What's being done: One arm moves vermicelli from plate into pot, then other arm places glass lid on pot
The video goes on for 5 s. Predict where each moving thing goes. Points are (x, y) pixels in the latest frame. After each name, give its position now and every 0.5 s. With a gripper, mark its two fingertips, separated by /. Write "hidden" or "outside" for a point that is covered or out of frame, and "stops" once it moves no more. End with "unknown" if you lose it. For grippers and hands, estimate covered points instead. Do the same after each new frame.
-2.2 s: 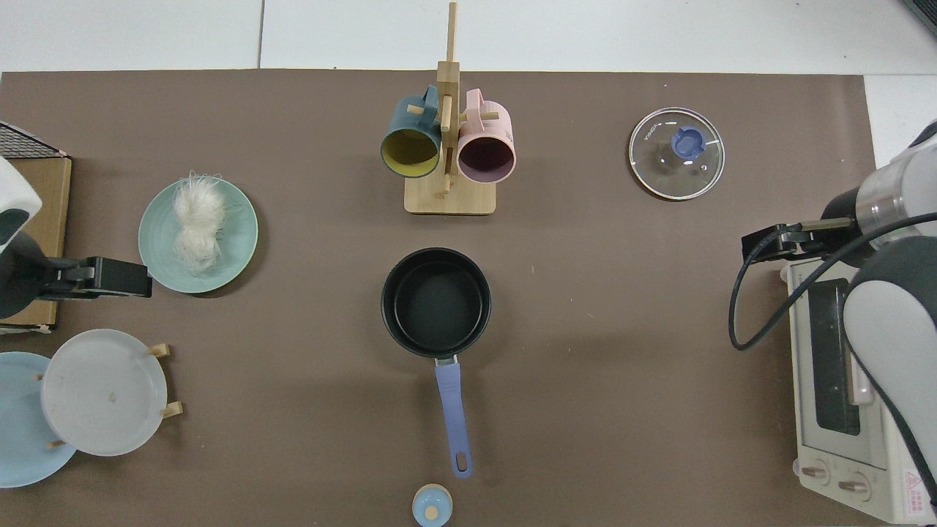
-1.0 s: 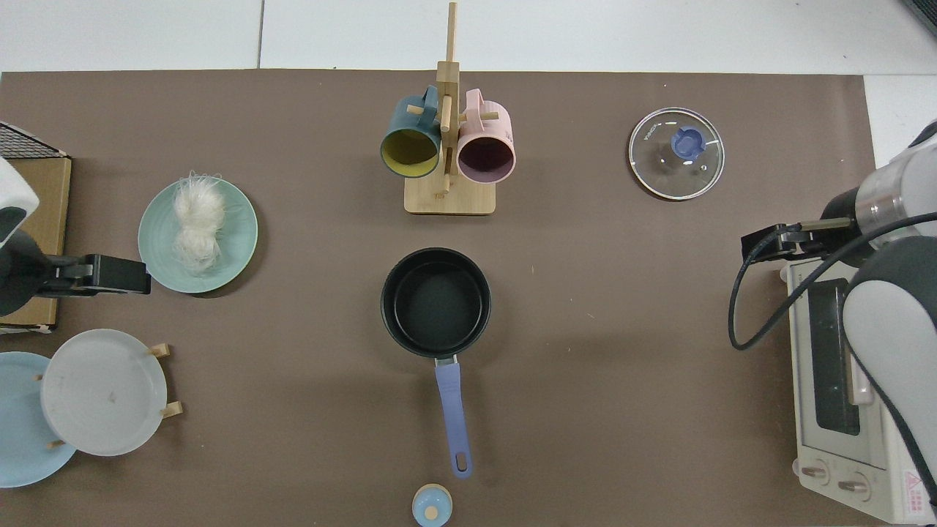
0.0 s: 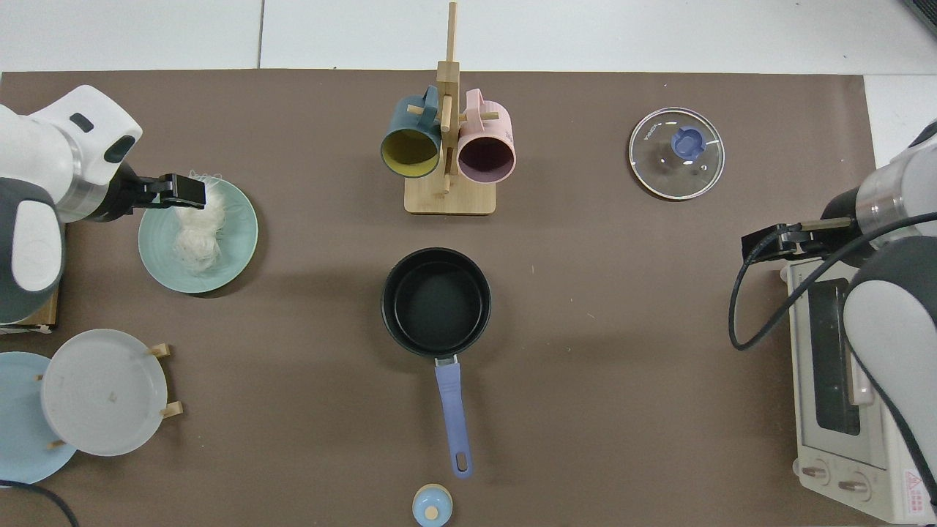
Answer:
white vermicelli bundle: (198, 224) (198, 224) (198, 224) (196, 225) (207, 233) (303, 266) (428, 307) (437, 316) (441, 312) (443, 307) (442, 305)
robot's left gripper: (200, 202)/(133, 207) (224, 206)/(167, 210) (228, 208)/(175, 213) (220, 212)/(189, 215) (212, 203)/(182, 207) (323, 230)/(292, 237) (445, 276)/(418, 283) (450, 290)/(425, 296) (458, 291)/(421, 299) (429, 259)/(372, 273) (316, 236)/(245, 244)
robot's right gripper: (824, 254)/(751, 258) (824, 254)/(750, 258) (837, 236)/(762, 239) (810, 188)/(740, 191) (778, 160)/(715, 162) (760, 156)/(702, 158) (740, 149)/(686, 151) (729, 146)/(677, 148) (719, 143)/(669, 148) (713, 142)/(670, 147) (703, 140)/(669, 145)

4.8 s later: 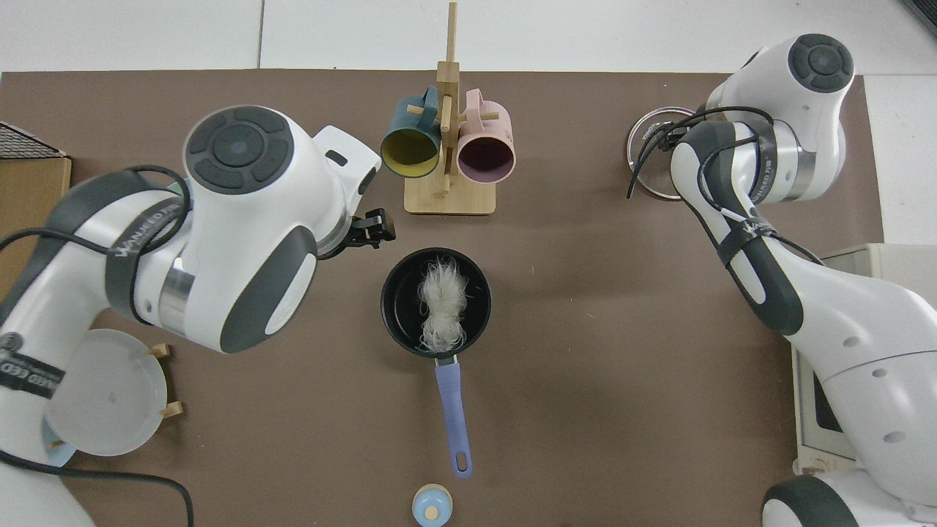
glass lid with blue knob: (672, 154) (686, 134) (702, 172) (600, 259) (518, 287) (451, 295) (433, 293) (431, 299) stops
robot's left gripper: (374, 242)/(309, 254) (222, 246)/(144, 249) (155, 259)/(76, 263) (152, 269)/(73, 273) stops
robot's right gripper: (703, 142)/(668, 146) (717, 124)/(681, 127) (741, 163)/(695, 165) (641, 251)/(591, 247) (551, 280)/(504, 275) (466, 289)/(425, 285) (460, 290)/(418, 286) (452, 300)/(412, 298) (455, 299)/(415, 298) (457, 298)/(417, 297) (475, 290)/(417, 288)

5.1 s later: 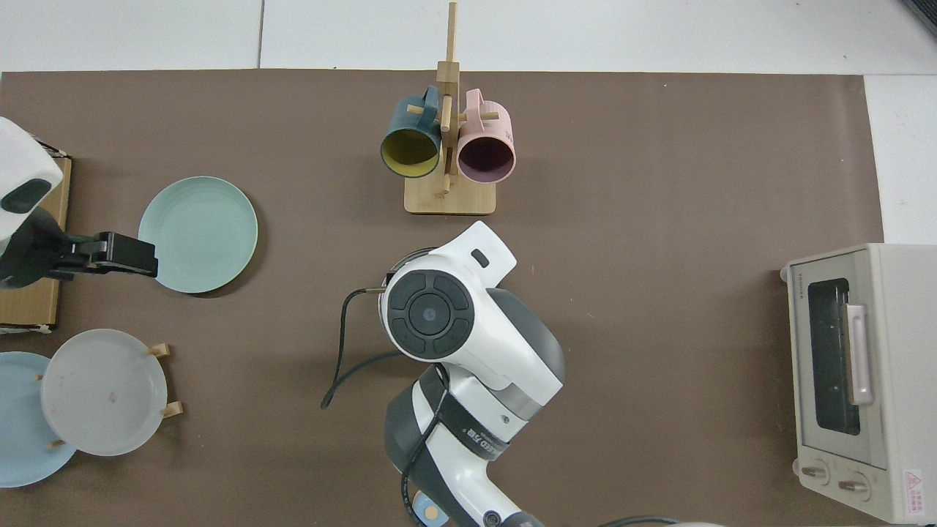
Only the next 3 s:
robot's right gripper: (477, 282)/(418, 278) (541, 252)/(473, 241) (734, 218)/(653, 209) (833, 216)/(755, 208) (846, 234)/(767, 229) (864, 278)/(783, 272) (862, 278)/(781, 273)

